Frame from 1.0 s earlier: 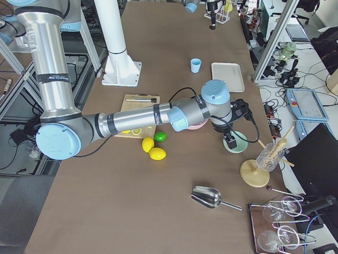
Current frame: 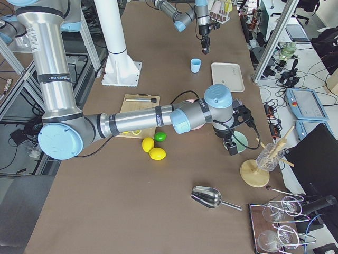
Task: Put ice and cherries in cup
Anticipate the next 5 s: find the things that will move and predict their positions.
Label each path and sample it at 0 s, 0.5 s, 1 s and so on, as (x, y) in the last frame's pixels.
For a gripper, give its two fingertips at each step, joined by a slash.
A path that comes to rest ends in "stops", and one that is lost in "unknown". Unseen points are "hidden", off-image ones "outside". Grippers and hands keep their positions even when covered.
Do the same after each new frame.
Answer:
robot's left gripper: (207, 54)/(206, 54) (199, 62)/(197, 63) (198, 62)/(197, 63) (200, 59)/(197, 61) (207, 44)/(204, 47) (216, 25)/(215, 28) (220, 7)/(219, 12) outside/(219, 4) outside outside outside
robot's right gripper: (223, 136)/(232, 153) (223, 139)/(232, 155) (223, 140)/(231, 157) (223, 140)/(232, 157) (222, 142)/(231, 158) (219, 144)/(225, 162) (217, 145)/(220, 163) (216, 144)/(219, 162) (215, 141)/(218, 159) stops

